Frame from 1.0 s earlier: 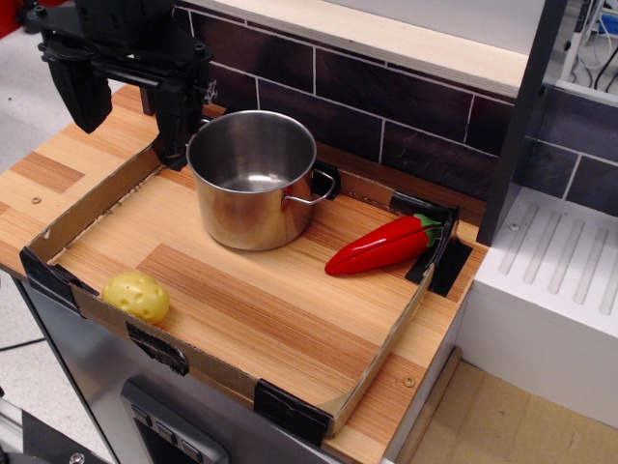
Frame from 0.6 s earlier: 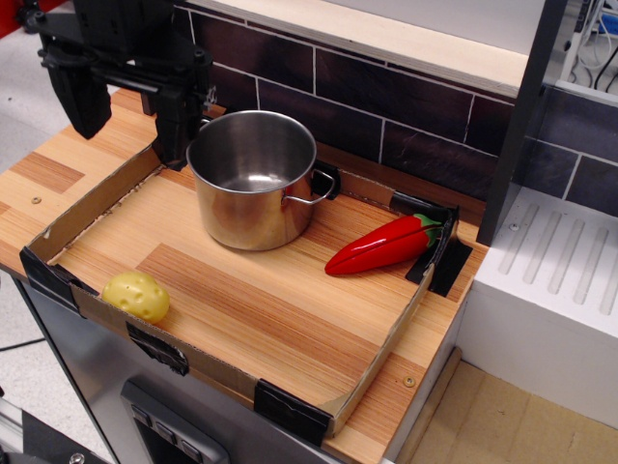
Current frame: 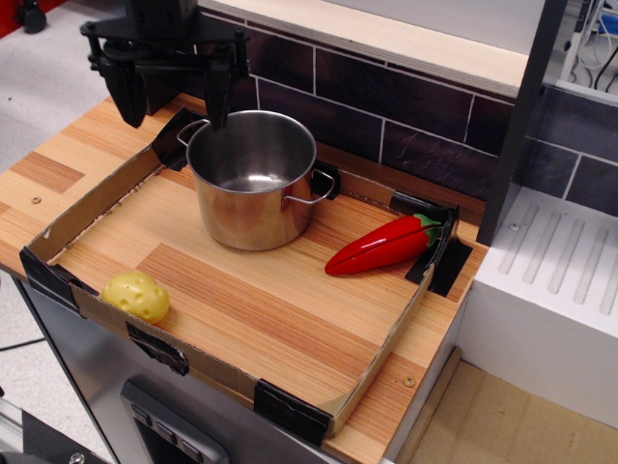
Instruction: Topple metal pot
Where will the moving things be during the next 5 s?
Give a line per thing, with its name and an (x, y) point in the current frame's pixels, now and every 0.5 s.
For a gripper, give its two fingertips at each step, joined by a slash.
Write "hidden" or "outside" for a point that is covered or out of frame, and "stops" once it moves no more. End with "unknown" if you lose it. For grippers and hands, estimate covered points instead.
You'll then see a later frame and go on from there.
metal pot: (254, 180) (254, 180) (254, 180) (261, 185) (238, 161) (193, 146) (196, 155) (191, 169) (185, 184) (157, 199) (170, 198)
black robot gripper: (134, 127)/(218, 129) (151, 154)/(225, 157) (175, 186)/(237, 188) (188, 189)/(214, 183) (167, 165)/(188, 160) (123, 152)/(142, 147) (135, 155)/(153, 155) (113, 174)/(183, 174) (91, 192)/(214, 193) (122, 214)/(228, 225) (116, 185)/(223, 190)

